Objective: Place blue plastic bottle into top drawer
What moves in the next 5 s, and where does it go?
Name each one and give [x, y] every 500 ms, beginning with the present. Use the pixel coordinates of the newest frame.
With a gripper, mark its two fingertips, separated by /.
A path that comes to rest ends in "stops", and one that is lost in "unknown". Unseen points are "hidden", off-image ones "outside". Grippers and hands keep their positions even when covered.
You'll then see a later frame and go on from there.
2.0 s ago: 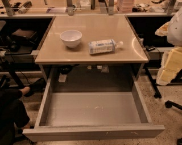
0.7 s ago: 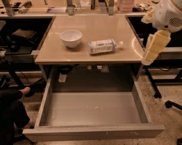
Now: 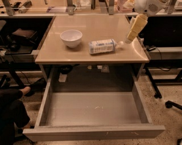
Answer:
clear plastic bottle with blue label: [104, 47] [104, 47] [104, 47] [104, 47] [104, 47] [104, 47] [104, 47] [104, 47] [104, 47] [105, 45] [109, 42]
robot gripper: [128, 42]/[124, 6] [124, 36]/[120, 3] [120, 31]/[117, 0] [109, 35]/[103, 6] [98, 40]/[89, 12] [99, 43]/[92, 16] [105, 52]/[102, 27] [104, 53]/[101, 28] [102, 54]/[98, 30] [99, 51]/[97, 36] [101, 48]/[100, 35]

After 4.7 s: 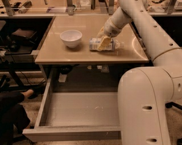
clear plastic bottle with blue label: [105, 44] [110, 41] [115, 39] [122, 37] [126, 39] [126, 43] [125, 55] [124, 70] [122, 77] [111, 90] [106, 95]
robot gripper: [99, 50]/[97, 38] [103, 47]/[102, 34] [106, 44]/[106, 31] [111, 42]/[112, 27] [113, 45]/[114, 29] [112, 50]/[113, 32] [110, 61]/[112, 43] [107, 77]/[111, 58] [106, 83]/[109, 65] [99, 94]/[101, 80] [95, 99]/[98, 86]

